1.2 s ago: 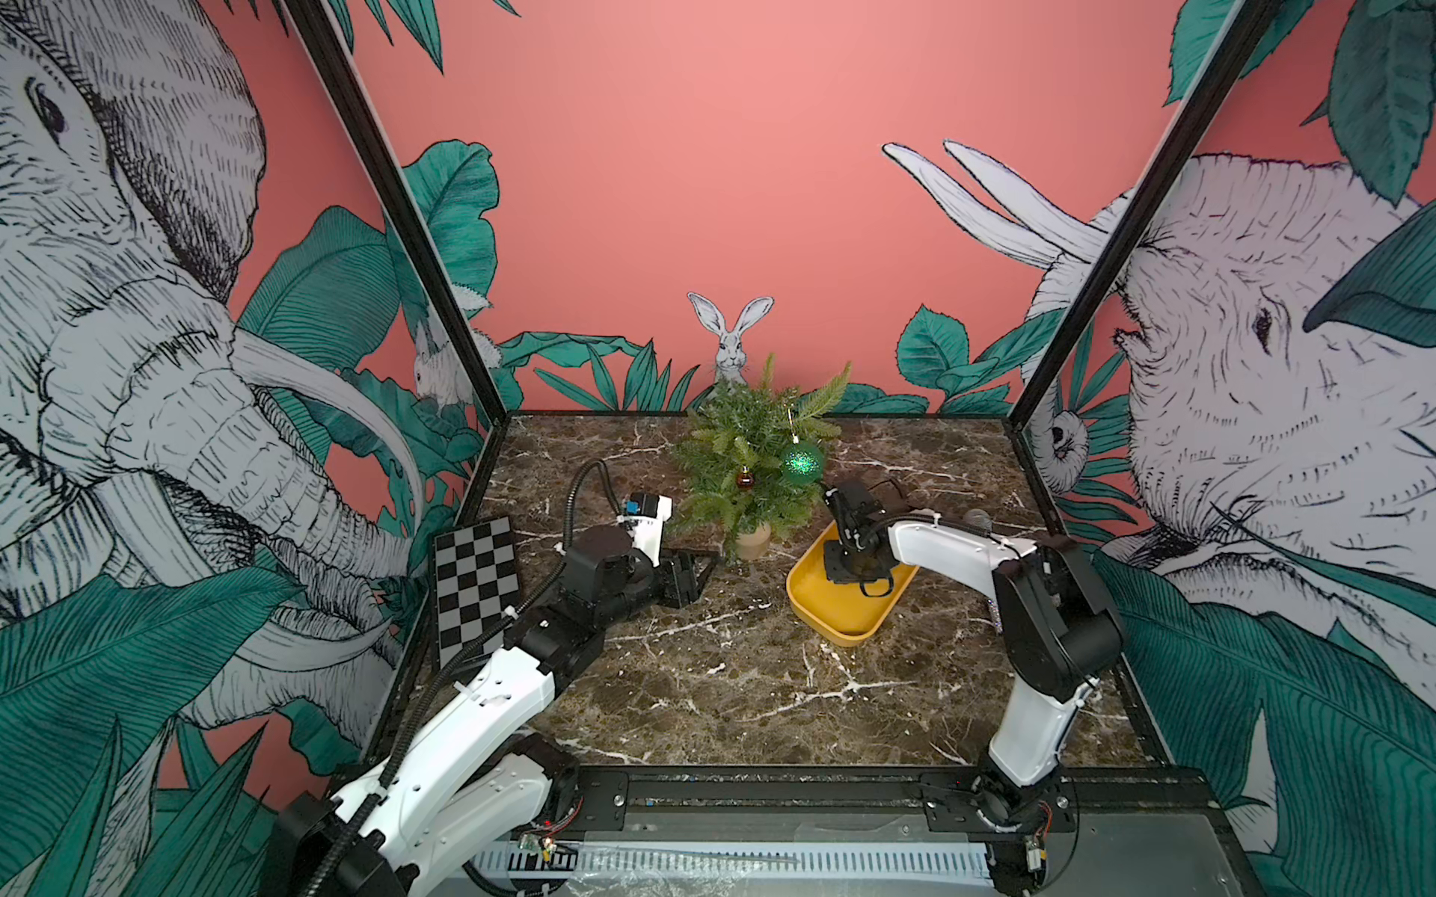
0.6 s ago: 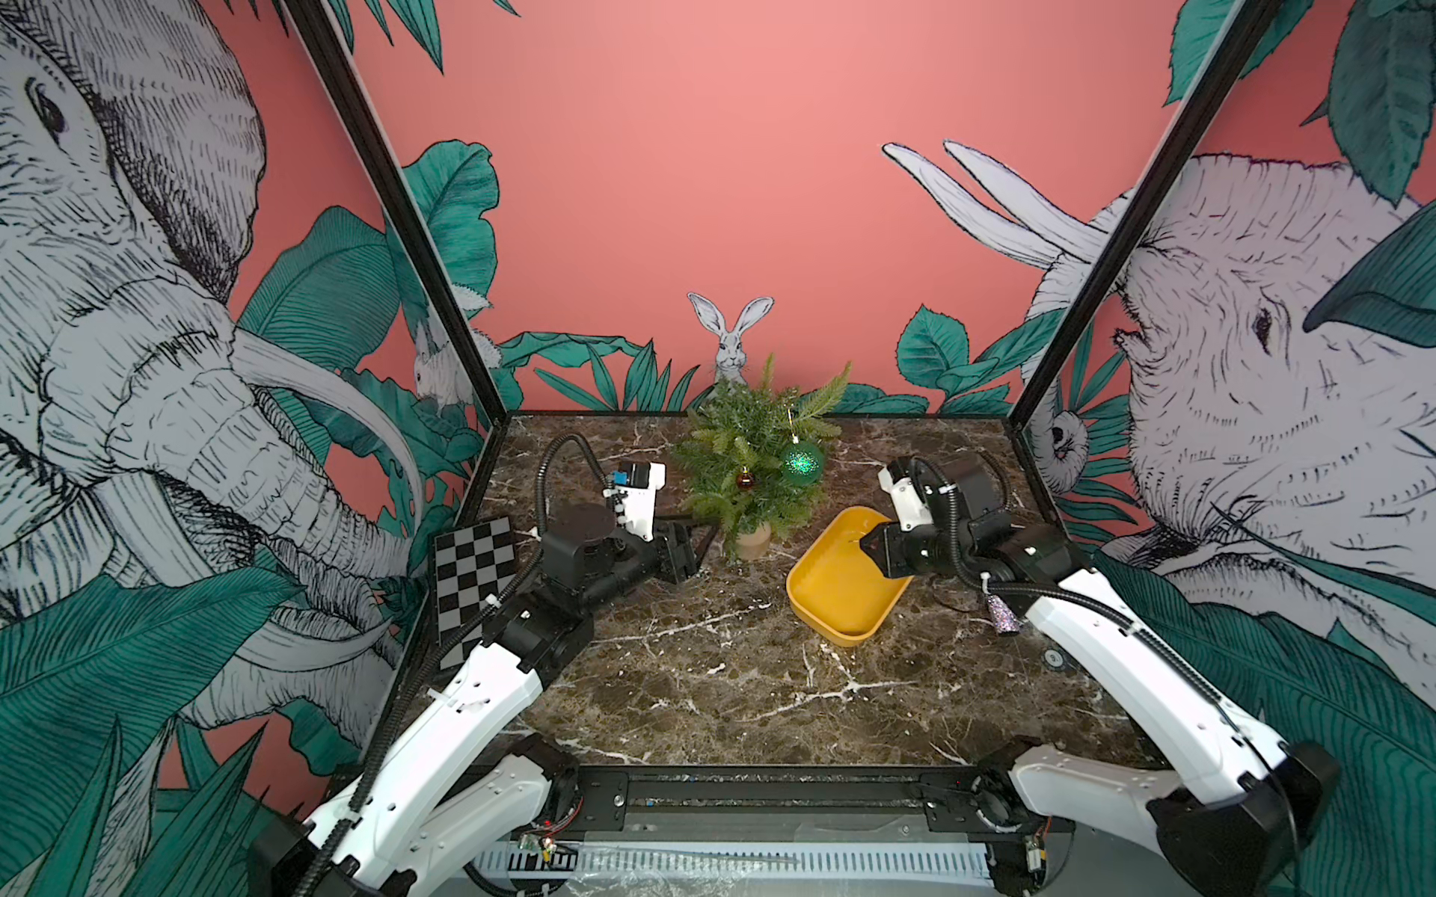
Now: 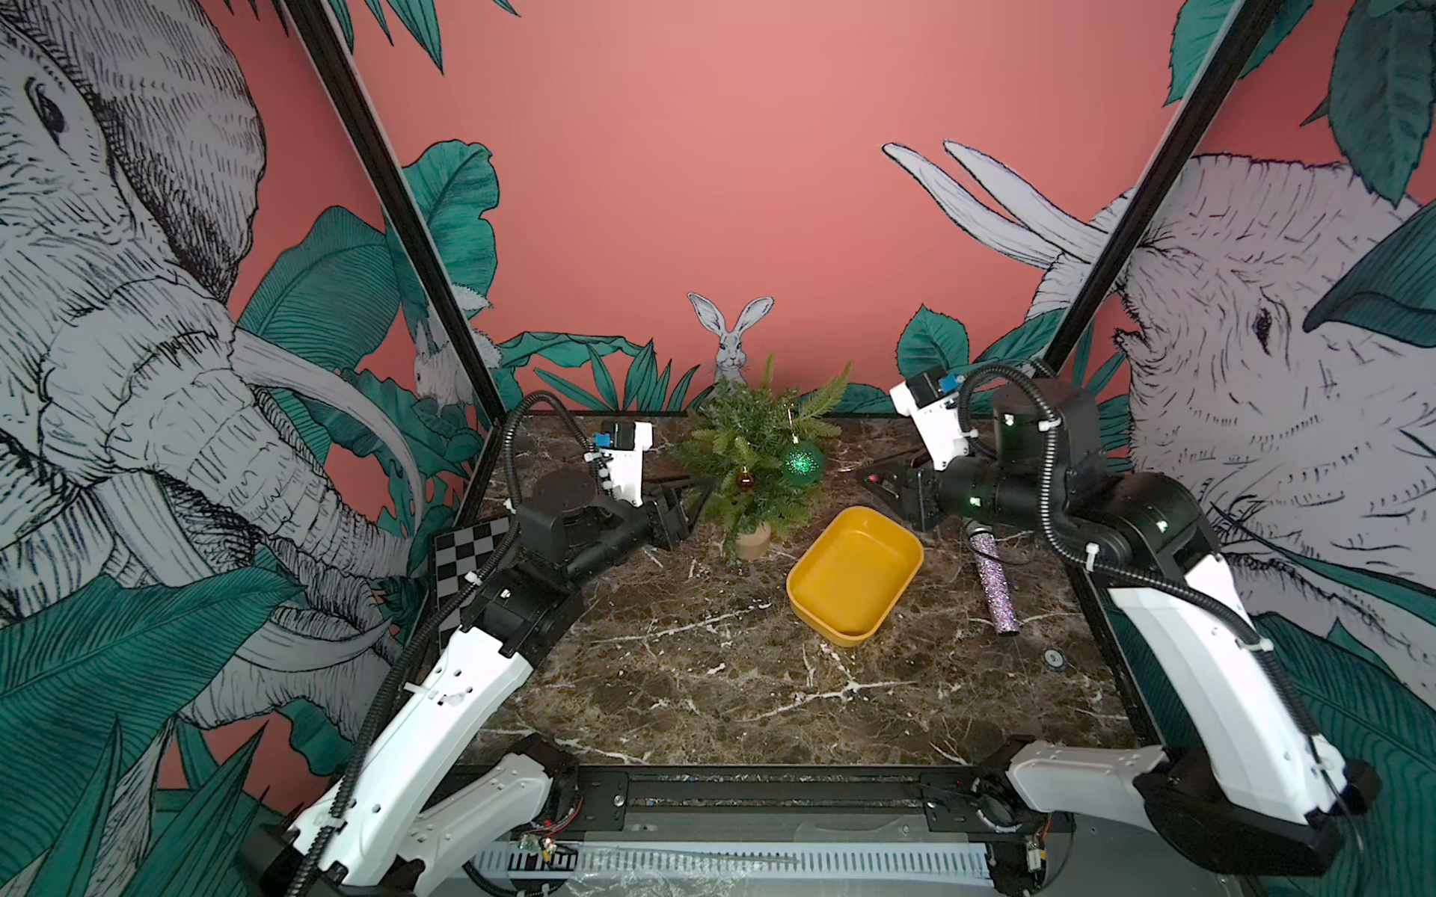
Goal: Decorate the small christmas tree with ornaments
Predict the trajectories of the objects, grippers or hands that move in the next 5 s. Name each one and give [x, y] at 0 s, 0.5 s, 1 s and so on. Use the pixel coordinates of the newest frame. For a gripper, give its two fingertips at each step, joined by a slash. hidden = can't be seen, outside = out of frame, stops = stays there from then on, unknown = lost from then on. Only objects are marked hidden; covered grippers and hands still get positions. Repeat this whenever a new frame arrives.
small red ball ornament: [877, 480] [826, 428] [808, 405] [841, 389] [874, 370] [873, 362] [863, 368] [864, 375] [864, 382] [856, 394] [854, 404]
robot's left gripper: [689, 476]/[710, 480] [680, 448]/[699, 449] [686, 427]/[704, 427] [712, 393]/[731, 393] [764, 367]/[783, 367] stops
robot's right gripper: [858, 476]/[871, 468] [809, 426]/[822, 418] [789, 397]/[802, 389] [815, 392]/[830, 386] [874, 364]/[889, 363] [857, 359]/[871, 359] [853, 360]/[867, 360] [854, 376]/[867, 376] [853, 382]/[866, 382] [846, 387]/[858, 387] [844, 400]/[856, 400]

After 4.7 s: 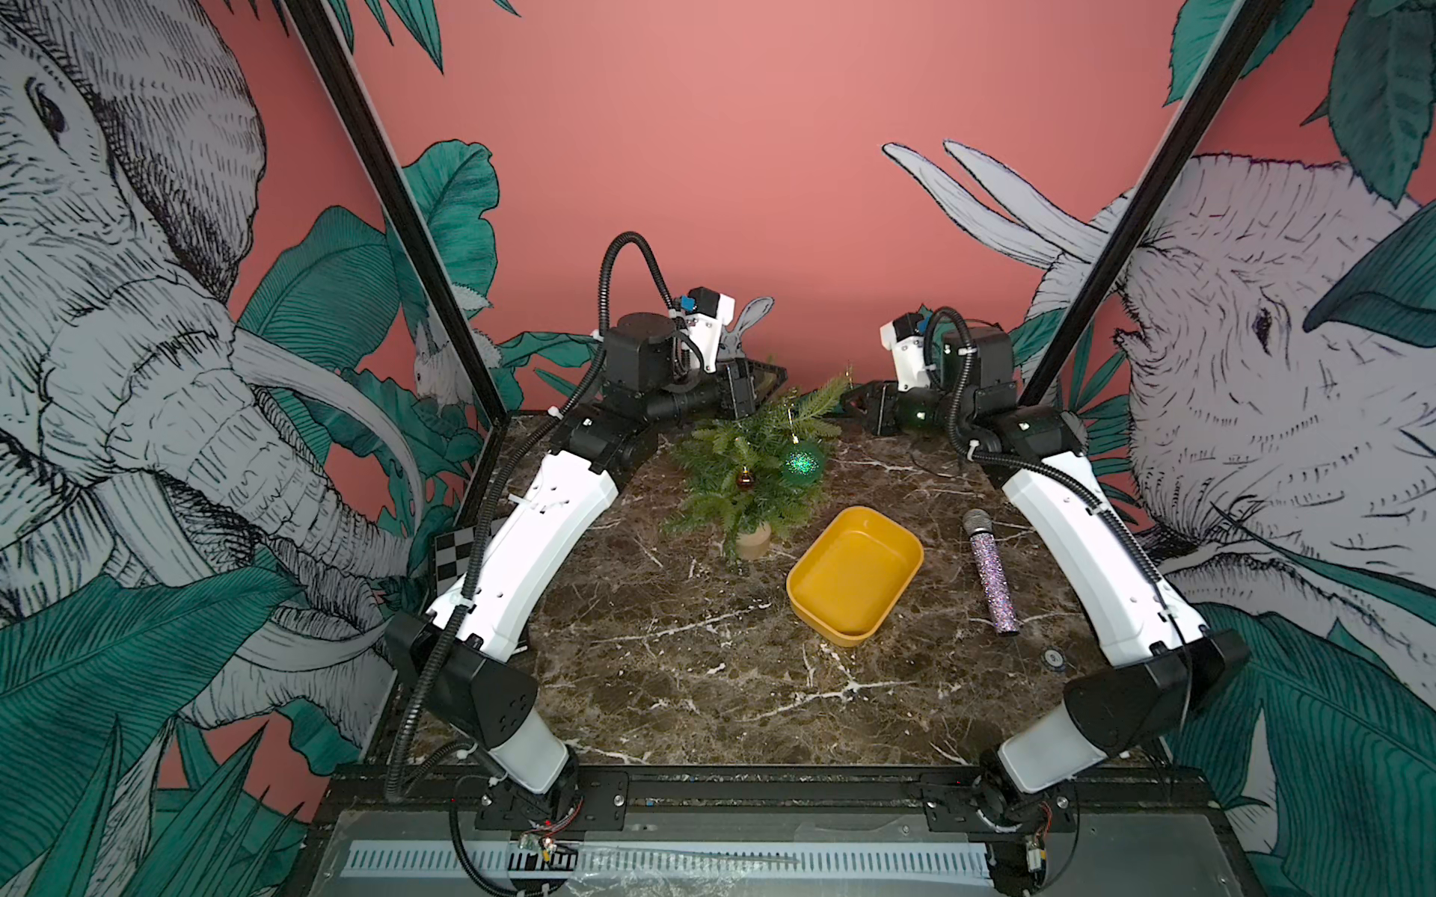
robot's left gripper: [766, 374]/[786, 375] [766, 376]/[786, 377] [766, 376]/[786, 377] [766, 378]/[786, 379] [766, 380]/[787, 380] [754, 394]/[782, 397] [719, 440]/[765, 454] [657, 545]/[708, 558] [582, 561]/[642, 556] [520, 554]/[575, 546] [540, 539]/[593, 536]
robot's right gripper: [843, 399]/[855, 399] [843, 406]/[856, 406] [843, 408]/[855, 407] [843, 421]/[865, 420] [863, 438]/[894, 437] [862, 476]/[901, 472] [858, 520]/[895, 506] [864, 592]/[898, 573] [912, 568]/[972, 575] [967, 555]/[1029, 569] [947, 550]/[1005, 560]

